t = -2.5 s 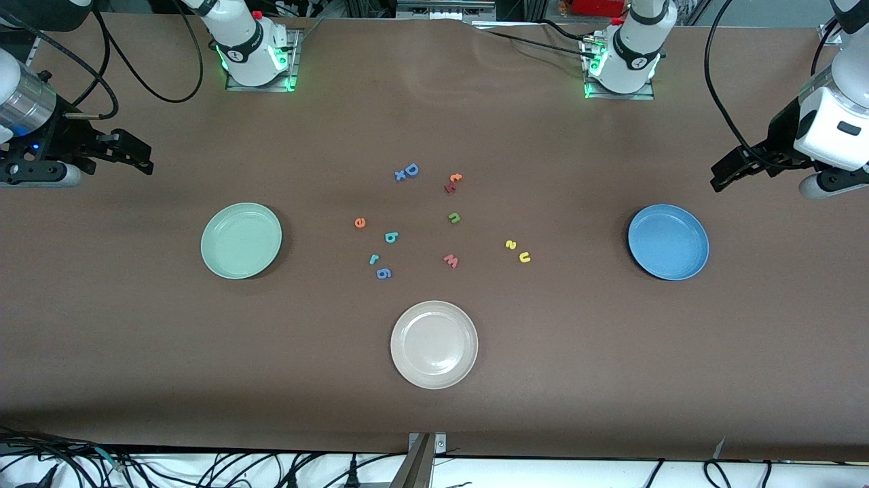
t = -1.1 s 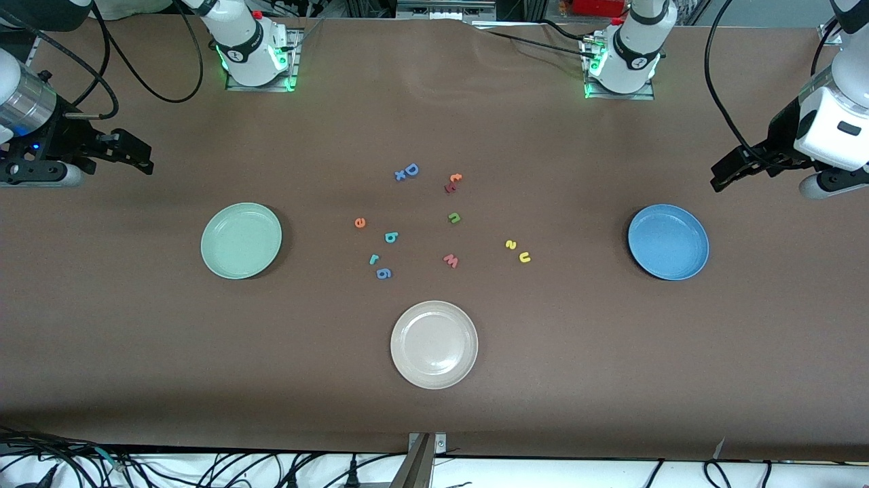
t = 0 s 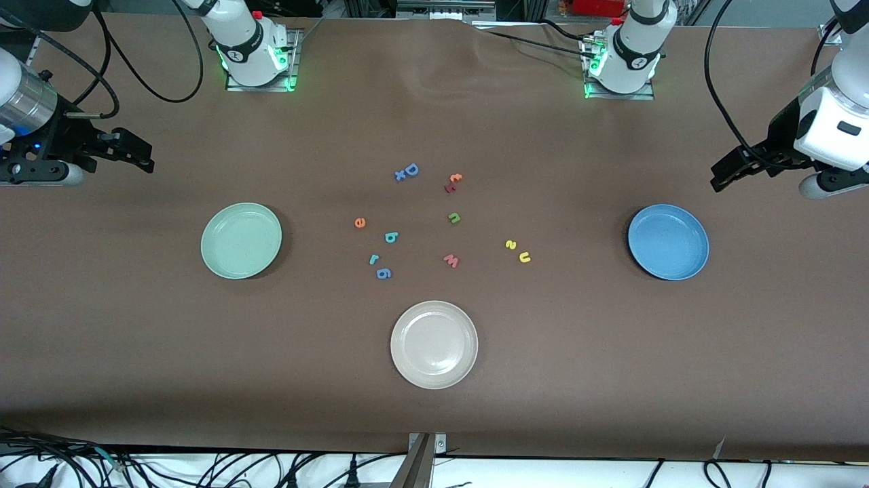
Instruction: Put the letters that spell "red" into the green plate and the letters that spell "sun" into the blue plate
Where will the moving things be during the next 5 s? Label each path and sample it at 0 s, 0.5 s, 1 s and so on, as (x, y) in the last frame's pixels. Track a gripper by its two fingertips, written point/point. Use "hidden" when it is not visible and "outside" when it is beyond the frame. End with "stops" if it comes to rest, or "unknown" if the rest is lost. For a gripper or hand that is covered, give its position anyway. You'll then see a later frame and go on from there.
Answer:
robot's left gripper: (715, 186)/(764, 172) (715, 186)/(764, 172) (714, 186)/(764, 172) (714, 186)/(764, 172) (711, 185)/(761, 172) (711, 185)/(761, 172) (711, 185)/(761, 172) (712, 185)/(762, 172) (712, 185)/(762, 172) (705, 184)/(753, 172) (685, 193)/(730, 182)
robot's right gripper: (98, 168)/(150, 168) (98, 167)/(150, 168) (98, 167)/(150, 168) (99, 165)/(151, 165) (99, 165)/(151, 165) (99, 165)/(151, 165) (99, 164)/(151, 165) (134, 172)/(182, 170) (212, 201)/(254, 195) (285, 218)/(325, 217) (348, 219)/(379, 236)

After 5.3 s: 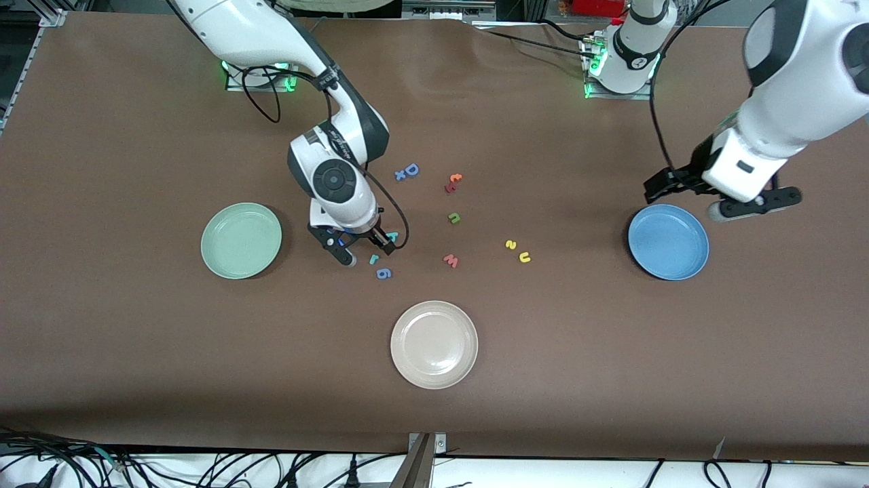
robot's left gripper: (650, 198)/(694, 189) (620, 200)/(663, 195) (586, 216)/(627, 213) (547, 237)/(583, 227) (536, 249)/(569, 236) (526, 260)/(557, 246) (514, 259)/(544, 244) (513, 258)/(543, 244) (511, 257)/(540, 244) (514, 257)/(534, 248) (518, 257)/(530, 253)
robot's right gripper: (360, 223)/(384, 246) (375, 223)/(392, 250) (377, 228)/(390, 250) (383, 227)/(394, 246) (388, 234)/(394, 242) (386, 236)/(392, 244) (341, 238)/(351, 244) (270, 245)/(282, 246) (240, 240)/(251, 240) (235, 234)/(253, 233) (236, 238)/(274, 236)

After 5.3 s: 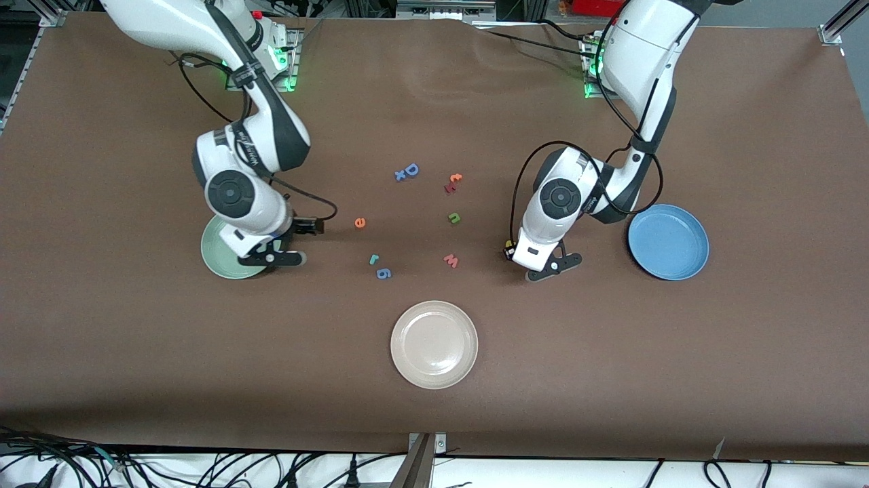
robot's left gripper: (519, 257)/(528, 253) (548, 271)/(558, 269) (601, 269)/(613, 270) (641, 247)/(652, 250) (665, 225)/(675, 229) (657, 222)/(668, 226) (652, 226)/(672, 231) (632, 237)/(658, 241) (572, 229)/(601, 231) (536, 224)/(564, 228) (515, 236)/(543, 240)
robot's right gripper: (275, 231)/(313, 232) (320, 233)/(341, 231) (347, 221)/(366, 220) (346, 223)/(365, 223) (349, 225)/(368, 225) (354, 225)/(364, 225) (315, 234)/(326, 233) (252, 242)/(263, 239) (253, 235)/(264, 232) (249, 237)/(273, 231) (274, 240)/(303, 236)

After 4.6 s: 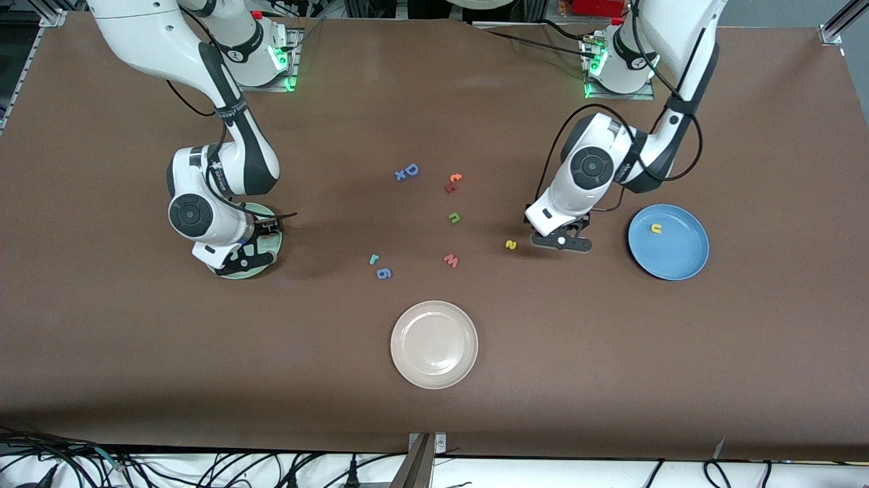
robot's left gripper: (533, 225)/(561, 228) (513, 238)/(541, 241) (500, 239)/(526, 243) (500, 239)/(522, 242) (504, 241)/(518, 243) (512, 246)/(522, 247) (564, 256)/(574, 259) (631, 260)/(641, 265) (653, 252)/(663, 258) (659, 244)/(671, 252) (647, 241)/(672, 257)
robot's right gripper: (247, 238)/(274, 231) (280, 239)/(309, 236) (323, 241)/(347, 246) (358, 255)/(375, 262) (366, 254)/(381, 261) (365, 255)/(379, 261) (366, 256)/(375, 260) (368, 257)/(374, 259) (347, 253)/(354, 255) (283, 248)/(290, 248) (224, 234)/(231, 233)

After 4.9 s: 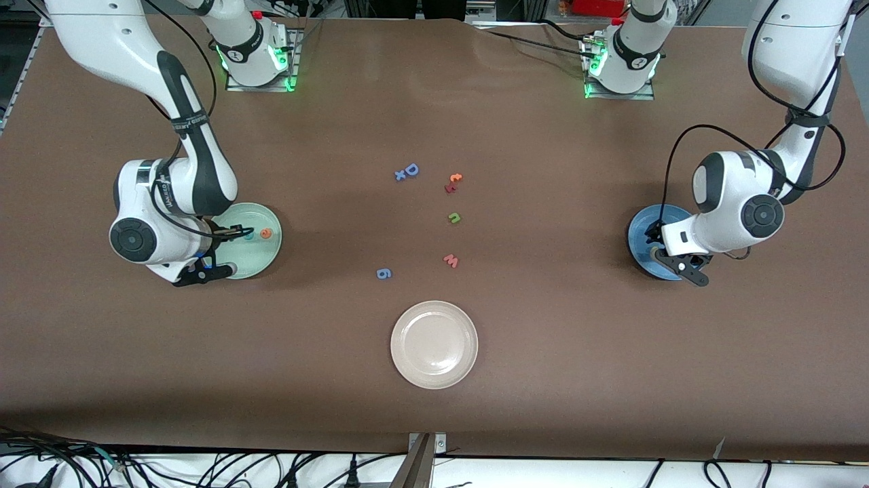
robot's left gripper: (650, 240)/(675, 256) (579, 238)/(608, 248) (521, 223)/(551, 223) (480, 224)/(507, 212) (451, 225)/(473, 208) (447, 226)/(468, 209) (446, 224)/(467, 208) (445, 222)/(465, 207) (447, 220)/(457, 213) (450, 222)/(458, 216) (493, 230)/(503, 227)
robot's right gripper: (225, 236)/(232, 235) (227, 233)/(233, 232) (220, 236)/(234, 234) (206, 243)/(242, 236) (180, 234)/(221, 226) (155, 225)/(200, 216) (113, 174)/(163, 170) (80, 176)/(134, 174) (71, 166)/(125, 162) stops

